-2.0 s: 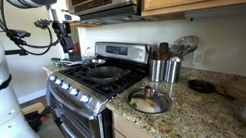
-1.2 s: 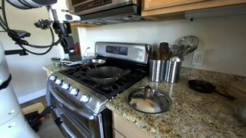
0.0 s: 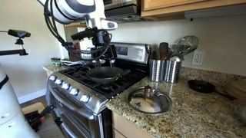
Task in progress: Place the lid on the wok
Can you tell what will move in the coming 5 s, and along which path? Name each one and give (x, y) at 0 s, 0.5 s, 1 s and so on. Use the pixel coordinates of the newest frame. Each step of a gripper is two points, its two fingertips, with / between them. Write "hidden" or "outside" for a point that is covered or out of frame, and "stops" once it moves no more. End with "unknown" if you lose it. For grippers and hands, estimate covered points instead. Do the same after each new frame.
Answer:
gripper: (112, 68)/(100, 67) (114, 68)/(102, 68) (126, 68)/(112, 67) (146, 77)/(130, 76) (156, 86)/(140, 85) (160, 90)/(145, 88) (156, 89)/(142, 87) (158, 93)/(144, 90) (155, 93)/(141, 89) (153, 93)/(141, 90) (152, 94)/(144, 92)

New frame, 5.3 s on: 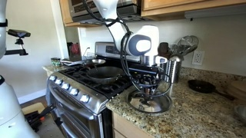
steel lid with wooden knob: (149, 100) (151, 94) (152, 78) (149, 64) (136, 59) (123, 61) (113, 66) (106, 71) (105, 72) stops
gripper: (151, 94)/(145, 92) (153, 88)/(146, 87) (155, 71)/(147, 71) (152, 56)/(145, 56) (138, 51)/(132, 52) (125, 54)/(119, 54) (115, 60)/(110, 60) (109, 66)/(104, 65) (108, 67)/(103, 66) stops

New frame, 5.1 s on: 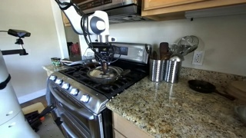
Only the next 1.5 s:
gripper: (108, 68)/(103, 67) (110, 68)/(102, 68) (113, 66)/(101, 66) (111, 54)/(99, 55)

